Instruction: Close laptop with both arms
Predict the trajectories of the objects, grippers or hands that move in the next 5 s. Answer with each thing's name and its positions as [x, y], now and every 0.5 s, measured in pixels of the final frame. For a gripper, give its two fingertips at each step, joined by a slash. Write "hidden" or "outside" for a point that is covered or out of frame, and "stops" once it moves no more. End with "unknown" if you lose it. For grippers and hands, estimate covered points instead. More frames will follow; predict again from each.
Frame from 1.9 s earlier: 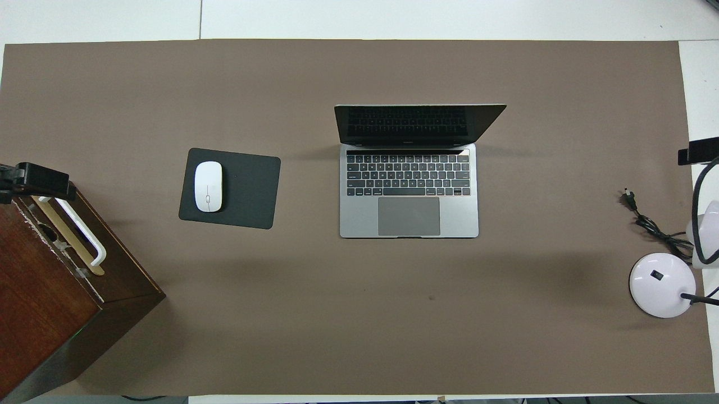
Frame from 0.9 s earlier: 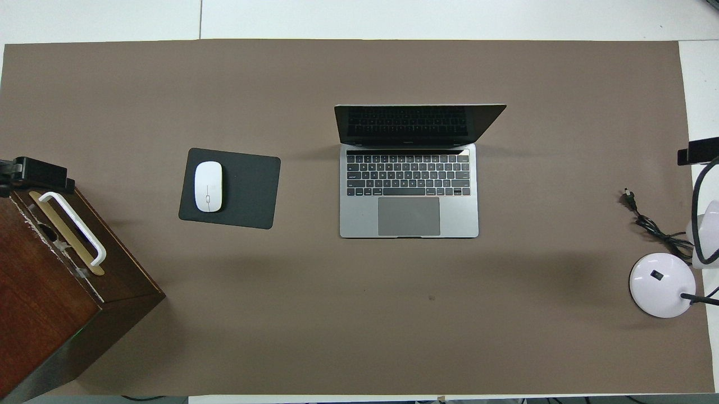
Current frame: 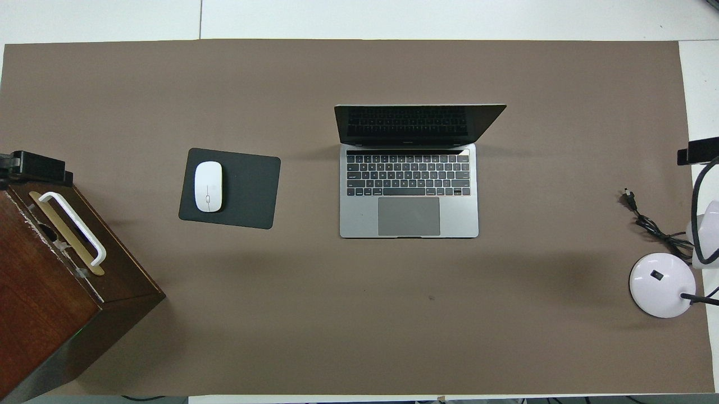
robot's left gripper: [64, 179]/[3, 182] [63, 178]/[8, 182] [41, 176]/[40, 176] [51, 175]/[50, 175] [104, 176]/[104, 176] [158, 188]/[158, 188] [205, 202]/[204, 202] [259, 212]/[258, 212] [307, 212]/[307, 212] [328, 217]/[328, 217] [341, 217]/[341, 217]
robot's right gripper: outside/[683, 157] outside/[690, 139] [705, 110]/[704, 110] [690, 83]/[690, 83] [655, 71]/[655, 71] [645, 27]/[645, 27] [585, 12]/[584, 12] [525, 23]/[525, 23] [491, 32]/[491, 32] [463, 39]/[462, 39] [441, 61]/[440, 61]

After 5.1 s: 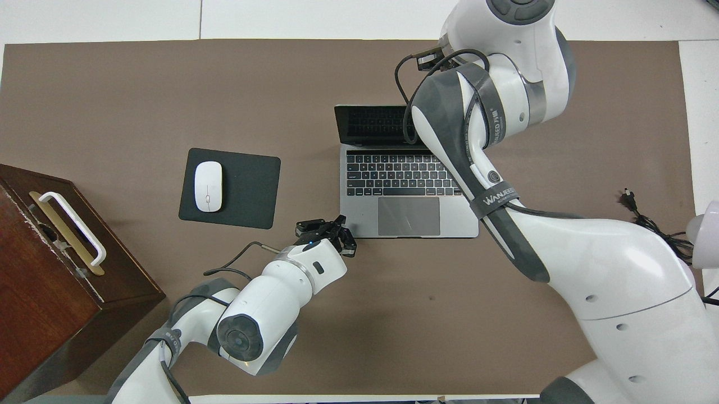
silver laptop: [412, 169] [412, 169] [412, 169] [412, 169] [412, 171] [412, 177] [411, 185] stops
robot's right gripper: [444, 65]/[443, 65] [451, 71]/[450, 71] [452, 77]/[452, 77] [452, 79]/[452, 79] [455, 93]/[454, 93] [455, 133]/[455, 133] [455, 143]/[455, 143] [453, 157]/[452, 157] [456, 171]/[455, 171] [458, 178]/[457, 178] [458, 186]/[457, 186]

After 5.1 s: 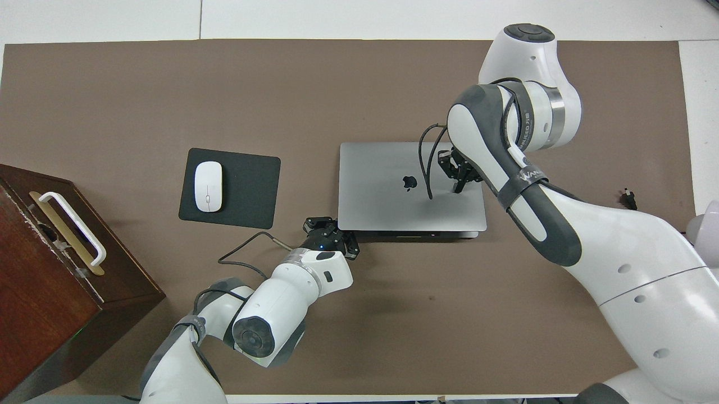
robot's left gripper: [347, 216]/[347, 216] [347, 216]/[347, 216] [347, 216]/[347, 216] [347, 216]/[347, 216] [347, 216]/[347, 216] [347, 216]/[347, 216] [346, 215]/[346, 215] [342, 212]/[342, 212] [325, 219]/[325, 219] [299, 237]/[299, 237] [265, 245]/[264, 244]
robot's right gripper: [457, 187]/[457, 187] [456, 191]/[455, 191] [456, 194]/[456, 194] [456, 195]/[456, 195] [454, 190]/[453, 190] [476, 173]/[475, 173] [507, 121]/[507, 121] [605, 93]/[599, 93] [677, 106]/[621, 103] [693, 113]/[627, 109] [705, 102]/[635, 99]

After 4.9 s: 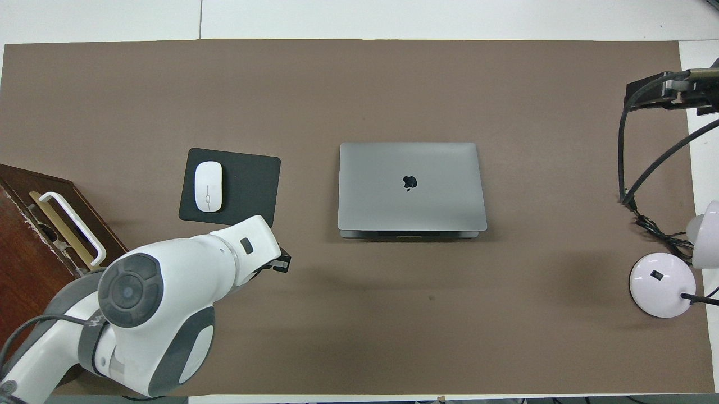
robot's left gripper: [275, 245]/[275, 245] [236, 236]/[235, 236] [205, 226]/[173, 222] [140, 195]/[86, 198] [67, 161]/[6, 171] [53, 167]/outside [69, 184]/[10, 195] [55, 187]/outside [50, 175]/outside stops
robot's right gripper: [699, 107]/[630, 104] [712, 102]/[640, 99] outside/[654, 127] outside/[681, 147] outside/[680, 156] outside/[677, 155] [706, 162]/[641, 158] [695, 167]/[633, 163] [695, 167]/[633, 163] [699, 174]/[636, 169] [704, 180]/[639, 176]

